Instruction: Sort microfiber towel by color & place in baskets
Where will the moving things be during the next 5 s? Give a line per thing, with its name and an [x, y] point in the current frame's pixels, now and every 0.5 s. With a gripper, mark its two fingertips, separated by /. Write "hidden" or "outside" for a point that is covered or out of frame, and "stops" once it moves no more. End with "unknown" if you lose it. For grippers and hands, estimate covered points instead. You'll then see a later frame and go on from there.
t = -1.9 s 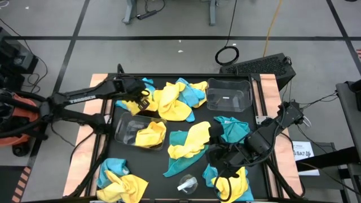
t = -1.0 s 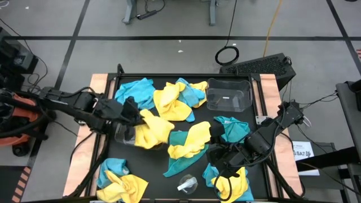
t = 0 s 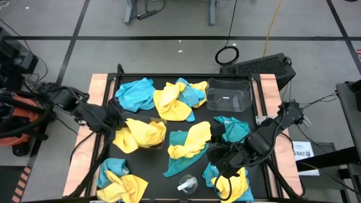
robot's left gripper: [131, 125]/[131, 125] [136, 123]/[136, 123] [143, 128]/[143, 128] [145, 132]/[145, 132] [146, 130]/[148, 136] [140, 115]/[142, 122] [133, 98]/[137, 104] [136, 90]/[140, 96] [135, 92]/[139, 97] [137, 95]/[141, 99] [139, 96]/[139, 96]

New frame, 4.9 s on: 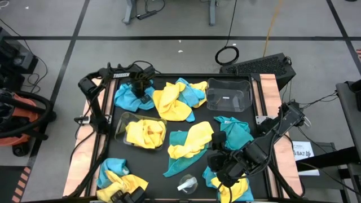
blue microfiber towel: [135, 95] [137, 93] [142, 90] [149, 94] [157, 100] [163, 107] [164, 111] [167, 114] [194, 109] [221, 93] [227, 93]
robot's left gripper: [138, 98]/[139, 98] [139, 89]/[140, 89] [140, 82]/[140, 82] [135, 79]/[135, 79] [147, 84]/[147, 84] [160, 102]/[160, 102] [165, 111]/[165, 111] [165, 111]/[164, 113] [160, 108]/[159, 118] [161, 115]/[160, 124] [161, 122]/[159, 131]
robot's right gripper: [209, 158]/[207, 149] [207, 156]/[206, 147] [198, 146]/[197, 137] [183, 137]/[182, 128] [172, 123]/[172, 113] [168, 115]/[169, 100] [166, 116]/[167, 101] [167, 109]/[167, 108] [191, 103]/[191, 103] [225, 86]/[225, 86] [226, 85]/[226, 85]

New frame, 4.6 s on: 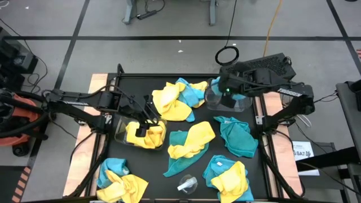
blue microfiber towel: [226, 90] [228, 94] [229, 97] [230, 100] stops
robot's left gripper: [161, 116]/[159, 126] [161, 123]/[159, 132] [162, 123]/[160, 132] [163, 122]/[161, 132] [163, 122]/[161, 132] [163, 122]/[161, 132] [166, 124]/[164, 133] [168, 126]/[167, 135] [168, 126]/[166, 136] [168, 130]/[165, 140] [167, 131]/[165, 140]
robot's right gripper: [226, 83]/[226, 83] [227, 86]/[227, 86] [228, 93]/[228, 93] [228, 98]/[228, 96] [228, 98]/[232, 92] [231, 97]/[236, 89] [232, 110]/[235, 102] [233, 125]/[233, 116] [233, 139]/[233, 130] [234, 143]/[234, 133] [229, 149]/[229, 139]

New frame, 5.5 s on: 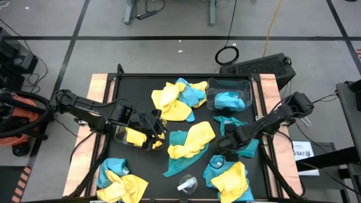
teal microfiber towel: [239, 138] [238, 139] [237, 140] [230, 139] [227, 134] [230, 123] [234, 112] [236, 105] [234, 105] [233, 106] [232, 106]
robot's left gripper: [167, 131]/[165, 140] [167, 130]/[165, 140] [164, 130]/[162, 140] [165, 130]/[162, 139] [164, 126]/[161, 135] [167, 117]/[166, 127] [160, 101]/[160, 111] [141, 87]/[143, 97] [138, 85]/[139, 96] [138, 85]/[139, 96] [140, 87]/[142, 98]
robot's right gripper: [227, 150]/[226, 141] [230, 146]/[230, 145] [228, 144]/[228, 144] [226, 141]/[226, 141] [227, 130]/[227, 130] [241, 99]/[241, 99] [243, 96]/[243, 96] [238, 97]/[238, 97] [236, 97]/[236, 97] [233, 97]/[233, 97] [231, 99]/[231, 99]

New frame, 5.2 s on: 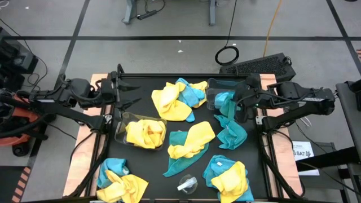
teal microfiber towel: [231, 107] [232, 105] [231, 86] [230, 90] [228, 95] [227, 98] stops
robot's right gripper: [231, 99]/[231, 99] [230, 95]/[230, 95] [230, 78]/[230, 78] [222, 94]/[222, 94] [221, 102]/[221, 102] [220, 106]/[220, 106] [219, 101]/[221, 97] [225, 95]/[228, 90] [228, 121]/[228, 116] [229, 150]/[227, 144] [234, 176]/[231, 169]

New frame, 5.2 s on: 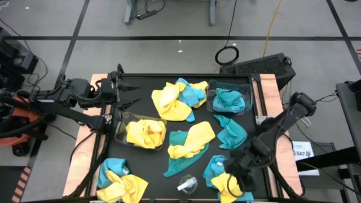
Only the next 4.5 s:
yellow microfiber towel: [231, 182] [231, 182] [230, 183] [228, 183] [224, 173] [211, 154] [198, 135] [191, 122] [187, 113] [185, 114]
robot's left gripper: [141, 87]/[142, 98] [141, 87]/[142, 98] [141, 87]/[142, 98] [141, 87]/[142, 98] [141, 87]/[142, 98] [141, 86]/[142, 97] [141, 86]/[142, 96] [145, 79]/[148, 88] [159, 85]/[163, 94] [177, 107]/[177, 117]
robot's right gripper: [238, 185]/[236, 177] [239, 189]/[237, 181] [237, 187]/[236, 181] [236, 184]/[236, 184] [229, 171]/[229, 171] [217, 149]/[217, 149] [206, 132]/[206, 132] [201, 118]/[201, 118] [198, 110]/[198, 110] [193, 111]/[193, 111]

